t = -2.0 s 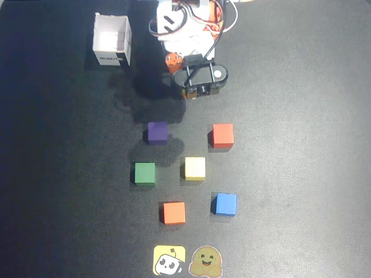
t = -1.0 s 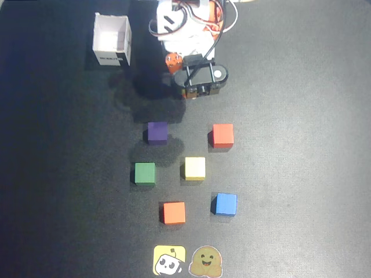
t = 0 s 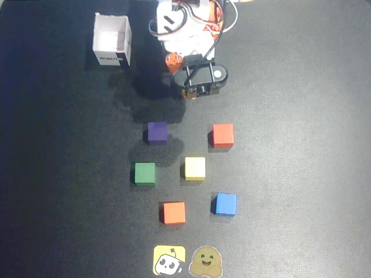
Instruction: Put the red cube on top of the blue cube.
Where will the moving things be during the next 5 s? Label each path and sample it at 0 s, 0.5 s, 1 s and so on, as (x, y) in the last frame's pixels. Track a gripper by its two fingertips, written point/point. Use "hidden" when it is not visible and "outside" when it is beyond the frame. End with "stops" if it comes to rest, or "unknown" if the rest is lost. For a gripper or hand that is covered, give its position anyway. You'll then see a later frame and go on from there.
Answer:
gripper: (191, 97)/(190, 97) (191, 97)/(190, 97) (191, 97)/(190, 97) (191, 97)/(190, 97) (191, 97)/(190, 97) (194, 98)/(183, 99) (206, 109)/(190, 111) (224, 119)/(206, 121) (234, 126)/(216, 128) (235, 133)/(217, 135) (235, 137)/(222, 138)

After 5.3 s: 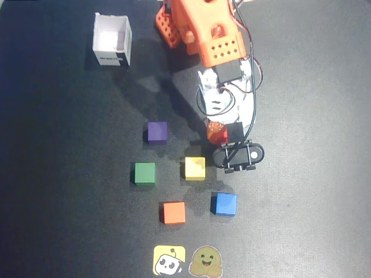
red cube: (224, 135) (222, 137) (215, 160) (217, 186) (221, 195) (223, 197) (224, 199) (227, 199) (229, 199) stops
gripper: (235, 137)/(224, 138) (235, 142)/(223, 142) (236, 169)/(223, 168) (232, 194)/(220, 193) (234, 200)/(221, 200) (237, 198)/(225, 198) (238, 201)/(226, 201) (239, 202)/(226, 202) (242, 203)/(227, 203) (242, 203)/(221, 203) (242, 180)/(223, 180)

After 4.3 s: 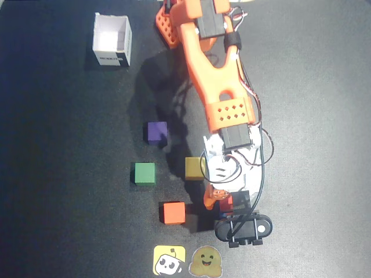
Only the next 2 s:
gripper: (242, 203)/(221, 204) (245, 197)/(223, 198) (209, 143)/(206, 143) (190, 116)/(190, 116) (191, 97)/(191, 97)

